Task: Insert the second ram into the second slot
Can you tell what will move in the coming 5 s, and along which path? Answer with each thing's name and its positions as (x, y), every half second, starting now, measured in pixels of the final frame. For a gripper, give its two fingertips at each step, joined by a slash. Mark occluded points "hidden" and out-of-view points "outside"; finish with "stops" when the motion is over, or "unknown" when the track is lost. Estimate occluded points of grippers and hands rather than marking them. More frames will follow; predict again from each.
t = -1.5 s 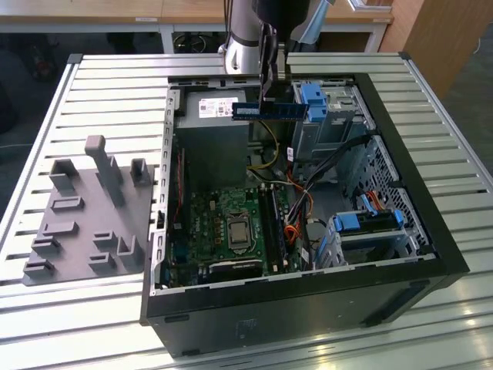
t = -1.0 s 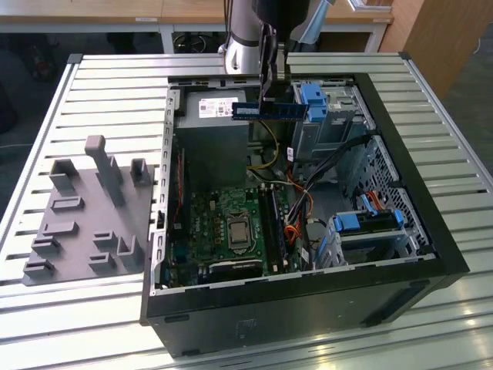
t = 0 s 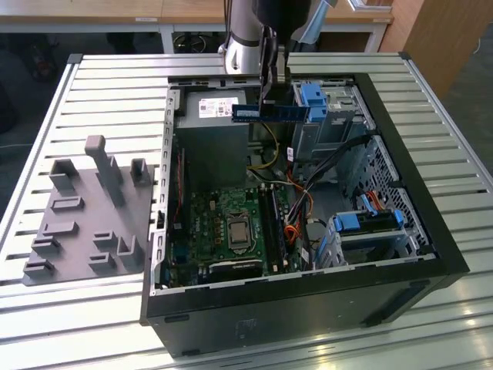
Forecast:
blue RAM stick: (270, 114) (271, 117) (271, 119) (272, 120) (272, 121) (272, 121) (272, 122) stops
gripper: (262, 136)/(262, 138) (262, 139)/(262, 140) (263, 140)/(263, 142) (263, 141)/(263, 143) (263, 142)/(263, 144) (263, 143)/(263, 145) stops

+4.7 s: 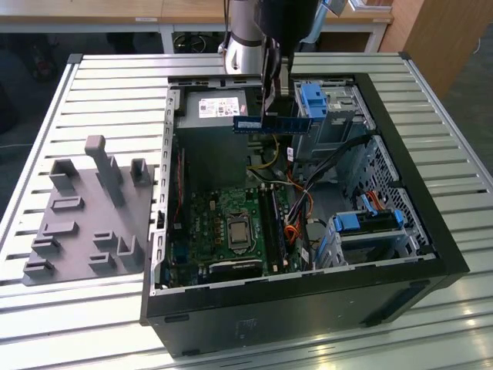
blue RAM stick: (273, 125) (273, 126) (273, 127) (273, 128) (273, 129) (274, 130) (274, 133) (275, 135) (275, 137) (275, 140) (276, 142)
gripper: (264, 146)/(264, 147) (264, 146)/(264, 148) (264, 147)/(264, 149) (264, 148)/(264, 150) (264, 149)/(264, 151) (264, 150)/(265, 152) (265, 152)/(265, 154) (265, 153)/(265, 155) (265, 155)/(266, 157) (266, 158)/(266, 160) (266, 159)/(266, 161)

